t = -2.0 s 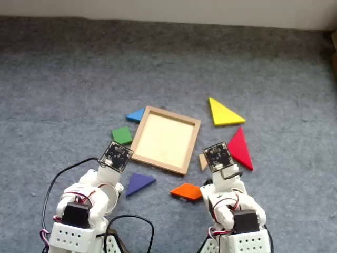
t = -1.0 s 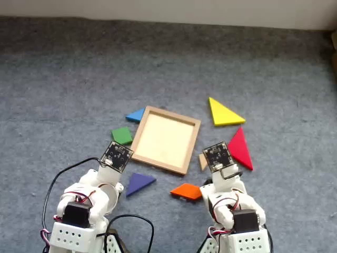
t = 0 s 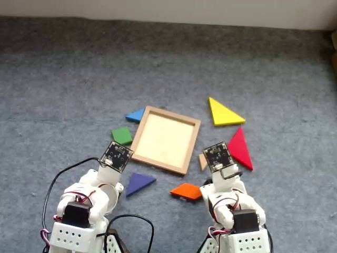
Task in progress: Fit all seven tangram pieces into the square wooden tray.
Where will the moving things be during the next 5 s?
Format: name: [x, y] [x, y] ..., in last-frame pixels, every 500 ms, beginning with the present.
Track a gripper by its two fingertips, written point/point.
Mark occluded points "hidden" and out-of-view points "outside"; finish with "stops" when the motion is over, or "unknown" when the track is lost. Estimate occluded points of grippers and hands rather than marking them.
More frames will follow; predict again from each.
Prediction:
red large triangle: [240, 148] [240, 148] [240, 148] [240, 148] [240, 148] [240, 148] [239, 148] [237, 149] [237, 149] [237, 144] [198, 145]
right gripper: [226, 179]/[206, 182] [238, 168]/[218, 172] [249, 158]/[229, 161] [251, 148]/[231, 151] [247, 143]/[226, 145] [244, 141]/[223, 145] [244, 142]/[224, 145] [243, 143]/[224, 147] [244, 144]/[226, 146] [243, 139]/[225, 141] [204, 141]/[186, 143]

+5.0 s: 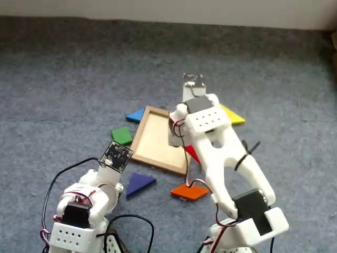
red large triangle: [198, 145] [184, 143] [180, 144] [181, 144] [178, 144] [178, 144] [181, 144] stops
right gripper: [204, 141]/[186, 143] [191, 138]/[173, 139] [187, 141]/[170, 139] [190, 141]/[170, 139] [189, 140]/[165, 138] [187, 136]/[165, 138] [197, 135]/[175, 138] [216, 123]/[196, 128] [230, 116]/[210, 125] [235, 113]/[216, 123] [236, 112]/[215, 122]

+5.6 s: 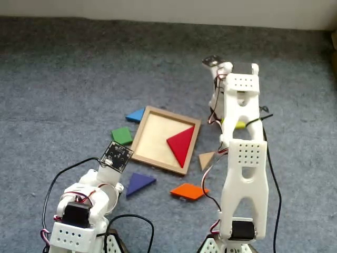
yellow large triangle: [227, 118] [229, 119] [231, 121] [233, 123] [234, 123] [234, 123] [233, 124] [232, 125] [218, 124] [201, 122] [187, 121]
right gripper: [236, 111]/[215, 120] [236, 114]/[215, 126] [235, 116]/[215, 132] [235, 119]/[215, 138] [239, 118]/[218, 131] [240, 118]/[218, 126] [239, 119]/[219, 125] [237, 121]/[219, 128] [223, 120]/[206, 129] [205, 119]/[189, 130] [187, 120]/[172, 132]

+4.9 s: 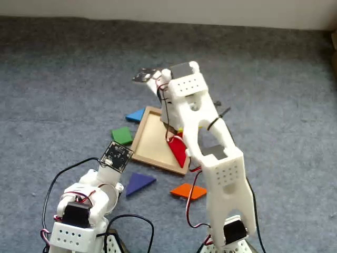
yellow large triangle: [187, 121] hidden hidden [168, 121] stops
right gripper: [191, 119]/[175, 131] [174, 124]/[161, 139] [175, 122]/[164, 139] [175, 117]/[164, 138] [188, 127]/[174, 143] [203, 140]/[186, 149] [213, 150]/[194, 153] [214, 154]/[195, 153] [216, 157]/[197, 153] [216, 161]/[198, 157] [217, 165]/[200, 162]

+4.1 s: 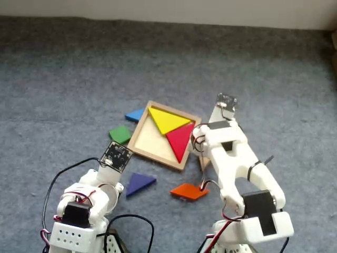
tan small triangle: [205, 159] [207, 162] [208, 164] [211, 169] [211, 169] [206, 163] [201, 156] [185, 149] hidden [161, 144] [161, 144]
right gripper: [216, 158]/[197, 153] [217, 162]/[199, 158] [217, 166]/[200, 163] [216, 169]/[200, 168] [216, 169]/[202, 168] [212, 164]/[199, 162] [206, 157]/[193, 154] [186, 151]/[175, 145] [173, 148]/[163, 140] [186, 144]/[172, 138] [179, 141]/[165, 138]

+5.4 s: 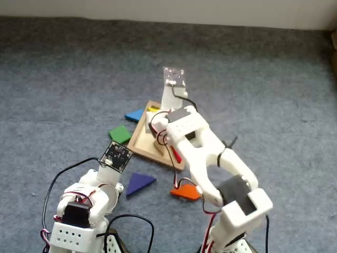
tan small triangle: [161, 144] [167, 149] [171, 152] [169, 153] stops
right gripper: [170, 139]/[155, 139] [176, 142]/[162, 142] [177, 145]/[164, 147] [173, 149]/[161, 153] [169, 153]/[158, 159] [176, 142]/[164, 150] [182, 130]/[171, 137] [196, 135]/[184, 141] [214, 150]/[201, 155] [232, 165]/[219, 169] [249, 181]/[235, 182]

